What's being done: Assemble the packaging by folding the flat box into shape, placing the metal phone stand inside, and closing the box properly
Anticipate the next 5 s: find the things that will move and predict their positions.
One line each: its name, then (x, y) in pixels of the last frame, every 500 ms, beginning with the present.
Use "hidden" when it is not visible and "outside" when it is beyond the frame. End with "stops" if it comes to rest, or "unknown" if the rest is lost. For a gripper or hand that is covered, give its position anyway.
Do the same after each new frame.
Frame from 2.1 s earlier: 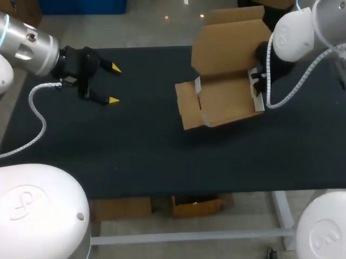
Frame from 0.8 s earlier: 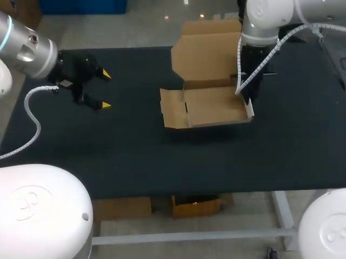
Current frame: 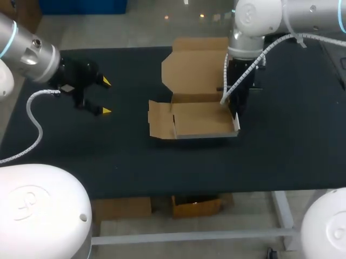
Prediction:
cardboard box: (197, 91) (194, 98) (194, 99) (191, 103) (191, 104) (190, 106) (190, 106) (189, 106) stops
robot's right gripper: (238, 116) (234, 121) (233, 124) (232, 126) (230, 127) (230, 127) (229, 127) (228, 125) (228, 126) (227, 126) (225, 125)

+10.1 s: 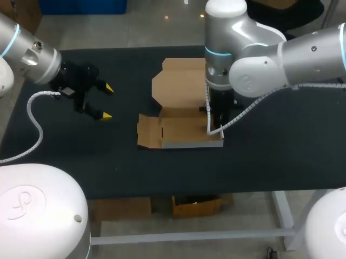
robot's left gripper: (108, 103) (108, 103) (108, 103) (114, 108) (122, 114) (123, 114) (128, 116) (130, 117) (129, 119) (132, 125) (138, 127)

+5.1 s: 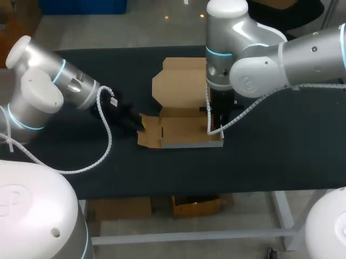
robot's left gripper: (139, 127) (144, 127) (153, 121) (161, 120) (150, 120) (132, 119) (133, 124) (141, 123) (152, 124) (160, 123) (164, 124)

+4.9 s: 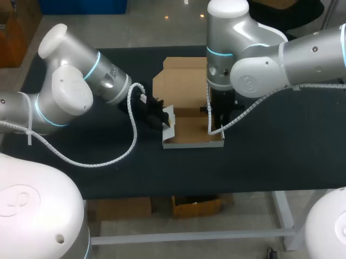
robot's left gripper: (164, 124) (164, 124) (163, 123) (163, 125) (163, 125) (162, 126) (162, 127) (162, 127) (161, 127) (159, 127) (156, 127)
robot's right gripper: (223, 128) (223, 128) (223, 128) (223, 128) (223, 128) (223, 128) (223, 128) (224, 125) (225, 120) (234, 113) (246, 111)

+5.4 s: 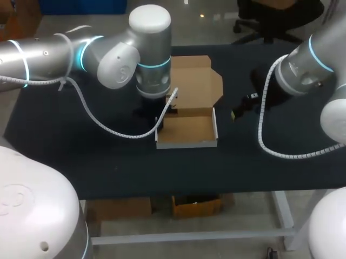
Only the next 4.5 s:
robot's left gripper: (155, 128) (153, 127) (151, 128) (150, 127) (151, 127) (152, 127) (150, 127) (151, 125) (147, 123) (137, 124)
robot's right gripper: (248, 112) (263, 116) (274, 117) (280, 119) (282, 120) (282, 120) (281, 121) (280, 121) (282, 120) (283, 120)

